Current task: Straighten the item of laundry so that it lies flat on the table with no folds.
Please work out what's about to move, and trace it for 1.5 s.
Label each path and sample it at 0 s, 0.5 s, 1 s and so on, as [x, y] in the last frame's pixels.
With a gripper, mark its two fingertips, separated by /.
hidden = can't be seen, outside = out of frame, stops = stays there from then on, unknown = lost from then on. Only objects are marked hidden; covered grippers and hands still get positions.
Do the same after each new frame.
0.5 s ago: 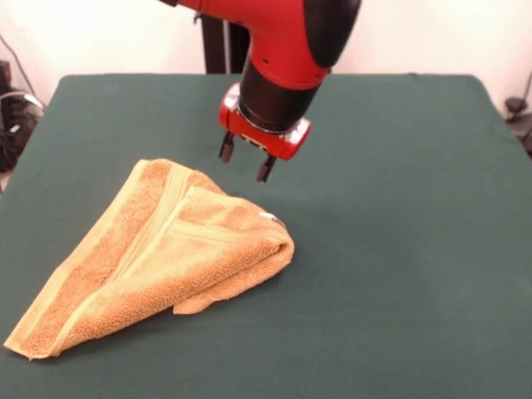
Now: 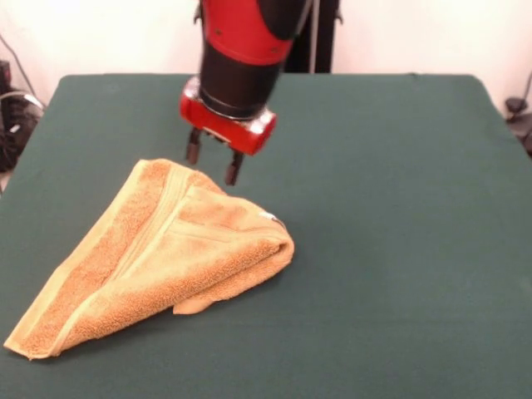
gripper: [221, 182]/[194, 167] [196, 184]/[169, 167] [186, 181]/[159, 163] [179, 181]/[153, 162]

